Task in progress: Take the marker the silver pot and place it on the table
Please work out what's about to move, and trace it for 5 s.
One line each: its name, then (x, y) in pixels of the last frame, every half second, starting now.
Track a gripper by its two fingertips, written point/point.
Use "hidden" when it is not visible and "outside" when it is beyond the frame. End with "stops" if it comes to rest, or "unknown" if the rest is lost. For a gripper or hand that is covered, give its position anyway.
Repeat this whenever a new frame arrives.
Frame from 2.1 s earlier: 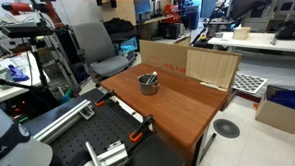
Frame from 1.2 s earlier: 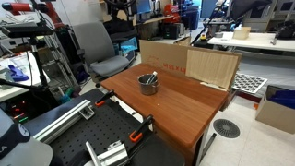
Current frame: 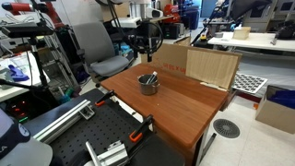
gripper: (149, 61)/(137, 58) (153, 67)/(141, 63) (156, 73)/(143, 69) (158, 76)/(146, 72) (156, 77)/(151, 75) (158, 78)/(153, 76) (161, 78)/(153, 77) (159, 77)/(155, 76) (160, 73)/(156, 72) (155, 60)/(151, 59) (156, 62)/(145, 60)

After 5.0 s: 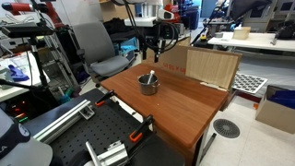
white marker with black cap: (149, 80) (149, 80) (147, 80) (149, 80) (150, 80) (151, 80) (150, 72) (145, 60) (135, 61) (132, 69) (133, 77)
gripper: (156, 62)/(145, 60) (157, 67)/(142, 63) (158, 74)/(144, 69) (161, 75)/(147, 70) (158, 76)/(150, 73) (156, 75)/(153, 74) (157, 68)/(154, 67) (152, 49)/(149, 48) (141, 54)/(139, 52) (138, 64)/(136, 63) (139, 73)/(137, 71)

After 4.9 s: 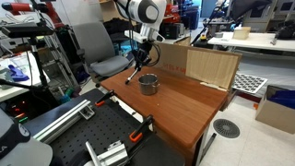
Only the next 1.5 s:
gripper: (139, 71)/(137, 69) (142, 75)/(139, 74) (146, 75)/(138, 71) (148, 72)/(139, 68)

